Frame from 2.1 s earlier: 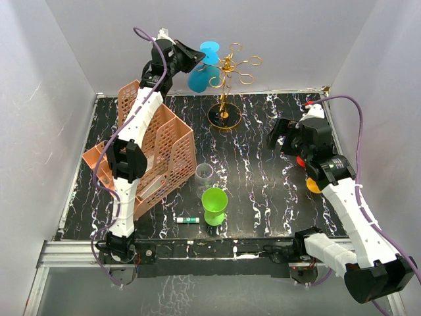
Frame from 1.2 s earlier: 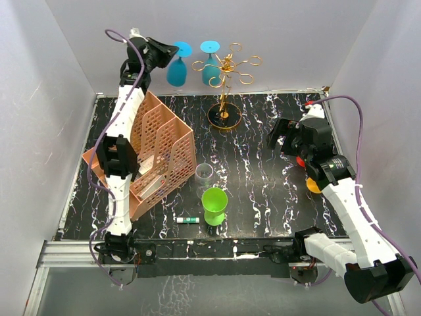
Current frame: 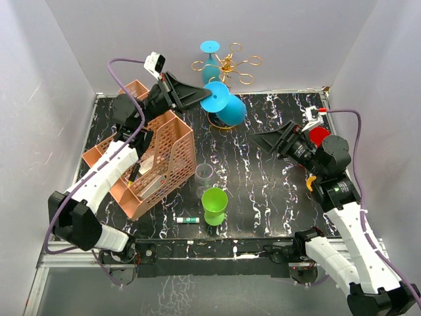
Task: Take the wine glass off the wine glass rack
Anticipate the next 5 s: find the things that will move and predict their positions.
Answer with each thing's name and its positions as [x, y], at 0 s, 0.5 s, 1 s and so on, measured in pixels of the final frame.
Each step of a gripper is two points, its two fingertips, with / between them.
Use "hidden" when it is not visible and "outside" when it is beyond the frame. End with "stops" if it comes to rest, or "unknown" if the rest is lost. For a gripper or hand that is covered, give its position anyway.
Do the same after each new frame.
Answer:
bright blue wine glass: [226, 106] [233, 119] [239, 126] [241, 129] [253, 123] [273, 120] [276, 161] [291, 178] [296, 185] stops
robot's left gripper: [211, 90]/[210, 90] [210, 109]/[209, 108] [206, 109]/[204, 108] [206, 110]/[205, 110] [217, 114]/[201, 113] [209, 121]/[202, 124] [201, 122]/[208, 126] [200, 124]/[209, 129] [199, 124]/[208, 130] stops
robot's right gripper: [250, 134]/[260, 136] [250, 132]/[251, 130] [259, 140]/[253, 133] [260, 140]/[259, 139] [269, 141]/[269, 140] [282, 116]/[283, 115] [278, 163]/[279, 163] [290, 171]/[291, 172] [291, 177]/[292, 178] [290, 179]/[291, 180] [285, 160]/[302, 172]

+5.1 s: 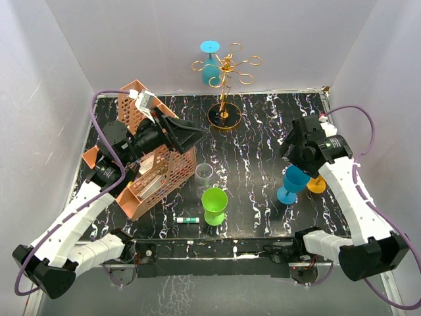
light teal wine glass: [210, 65] [210, 65] [210, 65] [210, 65] [211, 65] [211, 65] [210, 67] [202, 86] [201, 91] stops
gold wire glass rack: [226, 87] [226, 87] [226, 87] [226, 87] [227, 87] [227, 87] [229, 89] [230, 95] stops
robot's left gripper: [195, 124]/[207, 131] [196, 111]/[212, 113] [187, 90]/[209, 86] [186, 74]/[206, 69] [191, 68]/[209, 64] [197, 64]/[208, 61] [205, 68]/[212, 66] [216, 80]/[223, 78] [214, 84]/[224, 81] [196, 78]/[213, 75] [181, 73]/[197, 65]
robot's right gripper: [283, 156]/[305, 171] [289, 147]/[312, 159] [277, 152]/[300, 159] [279, 148]/[301, 156] [281, 145]/[304, 153] [281, 145]/[304, 154] [280, 147]/[303, 156] [278, 149]/[300, 158] stops

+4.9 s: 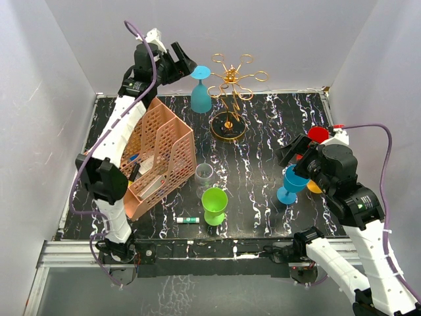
light teal wine glass: [201, 91] [201, 91] [202, 90] [200, 87] [194, 81] [194, 81] [199, 83] [202, 79] [203, 79] [198, 80] [204, 82]
robot's left gripper: [179, 73]/[196, 65] [191, 78]/[200, 72] [194, 76]/[201, 72] [196, 72]/[199, 70] [197, 67]/[199, 66] [201, 67]/[201, 66] [205, 68]/[206, 67] [208, 64]/[208, 63] [208, 63]/[209, 63] [203, 65]/[204, 64] [209, 67]/[210, 66]

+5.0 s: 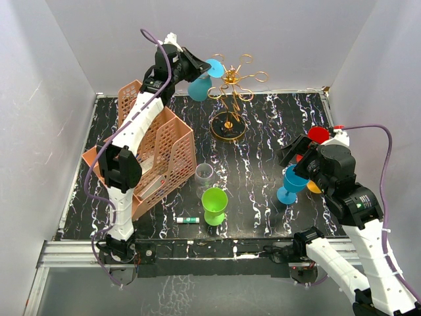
light teal wine glass: [204, 82] [201, 77] [168, 63] [174, 46] [213, 72] [248, 118] [263, 131] [265, 140] [289, 129] [272, 151] [267, 163]
robot's left gripper: [210, 67]/[210, 66] [208, 61]/[209, 61] [168, 47]/[168, 46] [159, 19]/[159, 19] [208, 70]/[207, 70] [228, 114]/[227, 114] [232, 116]/[231, 115] [231, 115]/[227, 114] [228, 120]/[209, 121] [210, 118]/[209, 125] [202, 119]/[210, 125]
robot's right gripper: [277, 151]/[299, 161] [277, 151]/[299, 161] [278, 151]/[299, 161] [273, 151]/[294, 161] [258, 149]/[275, 155] [267, 143]/[279, 140] [273, 145]/[277, 138] [274, 153]/[274, 152] [292, 138]/[293, 137] [265, 142]/[266, 142] [262, 159]/[263, 159]

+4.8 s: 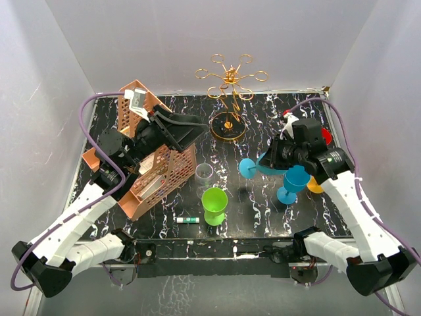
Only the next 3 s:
light teal wine glass: [264, 164] [270, 163] [264, 169] [262, 175] stops
robot's left gripper: [202, 118]/[208, 125] [202, 121]/[211, 127] [202, 121]/[211, 127] [202, 122]/[211, 127] [201, 120]/[210, 126] [188, 117]/[203, 120] [137, 103]/[157, 107]
robot's right gripper: [260, 162]/[262, 162] [263, 162]/[265, 162] [253, 170]/[254, 169] [252, 176]/[255, 176] [240, 169]/[259, 163] [252, 134]/[278, 129] [291, 113]/[318, 110]

